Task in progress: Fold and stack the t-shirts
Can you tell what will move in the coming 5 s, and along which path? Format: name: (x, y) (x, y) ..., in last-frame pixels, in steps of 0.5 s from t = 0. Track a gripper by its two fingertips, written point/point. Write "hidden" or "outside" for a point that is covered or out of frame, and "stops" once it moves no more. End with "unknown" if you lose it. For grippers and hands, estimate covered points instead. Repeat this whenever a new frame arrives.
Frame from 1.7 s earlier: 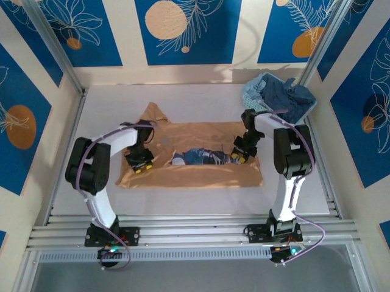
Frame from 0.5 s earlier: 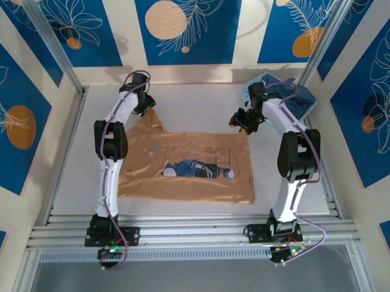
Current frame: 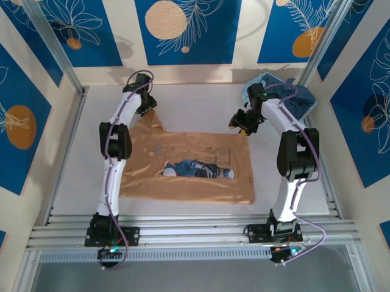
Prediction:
tan t-shirt: (180, 164) (180, 164) (180, 164) (180, 164) (180, 165) (180, 173) (180, 176) stops
robot's left gripper: (146, 113)/(153, 108) (148, 116)/(148, 116) (145, 109)/(145, 108) (143, 110)/(143, 110) (131, 116)/(131, 116) (119, 141)/(119, 141) (116, 165)/(116, 165) (115, 174)/(115, 174) (114, 186)/(114, 186) (112, 185)/(117, 183) (112, 153)/(123, 149)
robot's right gripper: (232, 128)/(239, 132) (233, 131)/(240, 135) (242, 132)/(249, 135) (245, 134)/(245, 134) (245, 128)/(246, 128) (251, 144)/(251, 144) (251, 159)/(252, 160) (252, 163)/(253, 163) (250, 172)/(251, 172) (249, 173)/(253, 175) (246, 158)/(251, 161)

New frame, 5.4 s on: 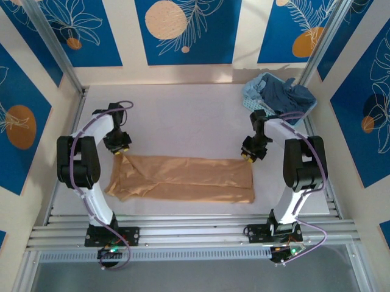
tan t-shirt: (181, 178) (181, 178) (181, 178) (181, 178) (181, 178) (181, 178) (185, 173) (188, 167) (190, 164) stops
robot's left gripper: (119, 152)/(124, 151) (114, 153)/(123, 150) (121, 158)/(121, 157) (112, 162)/(117, 160) (106, 154)/(112, 152) (125, 160)/(126, 159) (121, 163)/(126, 160) (139, 155)/(148, 153) (148, 175)/(157, 177) (127, 169)/(133, 166) (127, 168)/(132, 166)
robot's right gripper: (245, 157)/(248, 159) (247, 159)/(249, 160) (246, 159)/(248, 160) (248, 159)/(248, 160) (244, 153)/(244, 153) (226, 164)/(227, 164) (232, 159)/(233, 159) (223, 137)/(228, 139) (218, 144)/(224, 147) stops

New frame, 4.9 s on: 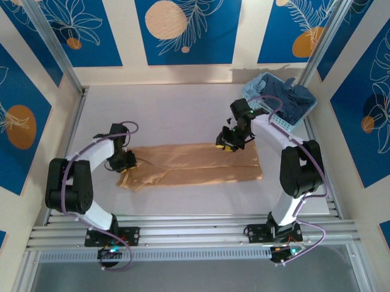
robot's left gripper: (127, 169)/(132, 167) (128, 159)/(134, 157) (126, 161)/(132, 159) (129, 161)/(133, 160) (130, 161)/(130, 161) (129, 156)/(129, 156) (131, 148)/(131, 148) (126, 148)/(134, 146) (129, 162)/(137, 159) (132, 147)/(136, 145) (121, 155)/(125, 153)
robot's right gripper: (218, 146)/(224, 148) (218, 146)/(224, 148) (218, 146)/(223, 149) (209, 145)/(214, 148) (208, 145)/(214, 148) (209, 145)/(214, 148) (210, 149)/(215, 151) (210, 149)/(215, 152) (210, 150)/(215, 153) (226, 149)/(229, 151) (231, 148)/(233, 149)

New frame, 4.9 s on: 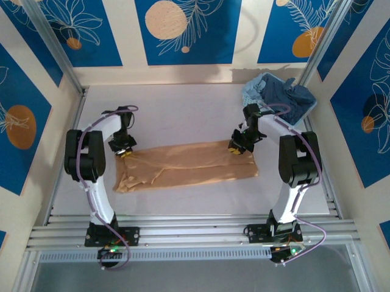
tan t-shirt: (185, 165) (184, 165) (188, 159) (200, 144) (200, 145) (200, 145) (200, 145) (200, 146) (201, 151) (202, 146) (201, 139)
robot's left gripper: (124, 156)/(126, 155) (136, 154)/(140, 152) (148, 164)/(150, 162) (186, 105)/(189, 102) (176, 103)/(184, 98) (172, 201)/(182, 198) (183, 200)/(190, 197) (184, 200)/(184, 200) (184, 205)/(184, 205) (186, 176)/(186, 176) (185, 144)/(190, 142)
robot's right gripper: (230, 150)/(232, 151) (232, 143)/(235, 144) (240, 148)/(242, 149) (220, 184)/(224, 186) (216, 162)/(225, 168) (222, 179)/(231, 186) (222, 190)/(230, 196) (219, 192)/(220, 193) (223, 208)/(223, 208) (220, 174)/(220, 175) (214, 137)/(220, 141)

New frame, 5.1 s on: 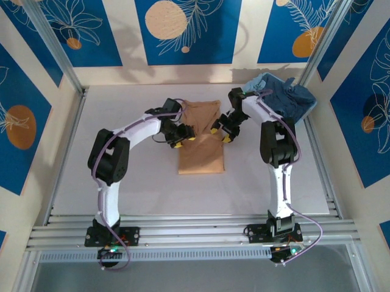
tan t-shirt: (201, 138) (201, 138) (201, 138) (202, 137) (203, 136) (199, 156) (196, 156) (197, 151) (197, 148) stops
robot's left gripper: (182, 144)/(193, 139) (167, 174)/(176, 168) (177, 176)/(184, 168) (182, 172)/(187, 168) (182, 162)/(182, 162) (180, 172)/(180, 172) (184, 139)/(184, 139) (175, 131)/(183, 124) (188, 178)/(196, 169) (201, 167)/(204, 158) (187, 132)/(187, 127)
robot's right gripper: (213, 134)/(222, 140) (219, 159)/(230, 166) (218, 169)/(227, 175) (220, 168)/(221, 168) (220, 167)/(221, 167) (222, 182)/(223, 182) (216, 143)/(216, 143) (216, 112)/(226, 122) (221, 149)/(230, 157) (221, 150)/(224, 153) (210, 144)/(212, 145)

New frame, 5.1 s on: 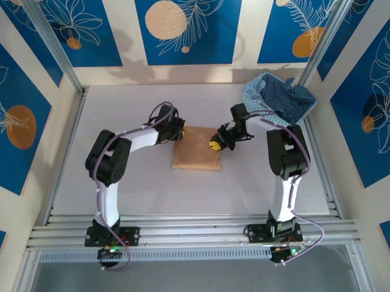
tan t-shirt: (197, 148) (196, 147) (195, 146) (194, 145) (163, 126) (122, 111) (118, 107) stops
robot's left gripper: (184, 131)/(185, 125) (177, 132)/(181, 123) (198, 174)/(204, 160) (205, 164)/(206, 157) (176, 140)/(176, 138) (133, 124)/(133, 121) (123, 119)/(125, 116) (108, 119)/(120, 101) (90, 150)/(111, 138) (108, 148)/(129, 146) (113, 142)/(134, 141)
robot's right gripper: (210, 144)/(211, 146) (211, 135)/(214, 139) (222, 135)/(228, 143) (226, 141)/(231, 149) (226, 140)/(231, 148) (226, 142)/(231, 150) (224, 139)/(229, 147) (226, 121)/(236, 137) (258, 132)/(275, 145) (256, 145)/(276, 149) (249, 138)/(268, 139)

